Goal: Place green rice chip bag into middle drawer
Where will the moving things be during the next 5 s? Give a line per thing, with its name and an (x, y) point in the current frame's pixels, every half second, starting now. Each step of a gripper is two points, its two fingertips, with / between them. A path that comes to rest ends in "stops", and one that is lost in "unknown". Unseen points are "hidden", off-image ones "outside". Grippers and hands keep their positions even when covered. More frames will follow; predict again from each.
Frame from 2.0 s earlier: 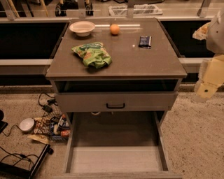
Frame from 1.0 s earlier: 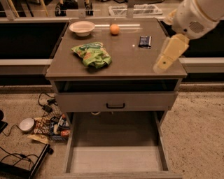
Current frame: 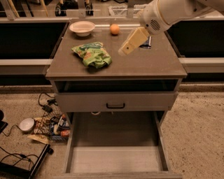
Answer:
green rice chip bag: (93, 55) (93, 55) (93, 55) (93, 55) (93, 55) (90, 55) (89, 54) (90, 53) (95, 46) (106, 44) (125, 57)
robot gripper: (121, 53)/(138, 15) (104, 60)/(119, 25) (88, 70)/(101, 37) (84, 74)/(96, 42) (82, 74)/(94, 44) (83, 70)/(92, 48) (86, 64)/(90, 55) (88, 63)/(90, 55) (94, 56)/(96, 48) (106, 54)/(108, 46) (127, 69)/(129, 57)

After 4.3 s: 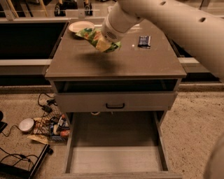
green rice chip bag: (99, 40) (118, 53) (137, 66) (158, 80) (180, 95) (179, 95) (167, 109) (149, 129) (136, 139) (126, 144) (124, 146)
robot gripper: (99, 50)/(101, 42) (120, 64)/(122, 53) (141, 78)/(142, 64) (163, 95)/(165, 78) (184, 112)/(187, 94) (184, 111)/(187, 93) (173, 124)/(174, 107) (157, 143)/(157, 128) (144, 152)/(143, 139) (132, 156)/(131, 144) (129, 156)/(128, 145)

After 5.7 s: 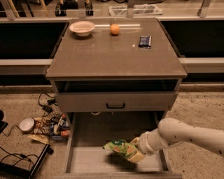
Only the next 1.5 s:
green rice chip bag: (123, 149) (123, 155) (123, 157) (123, 157)
robot gripper: (129, 160)/(128, 144) (132, 169)/(131, 135) (138, 173)/(132, 130) (143, 174)/(132, 127)

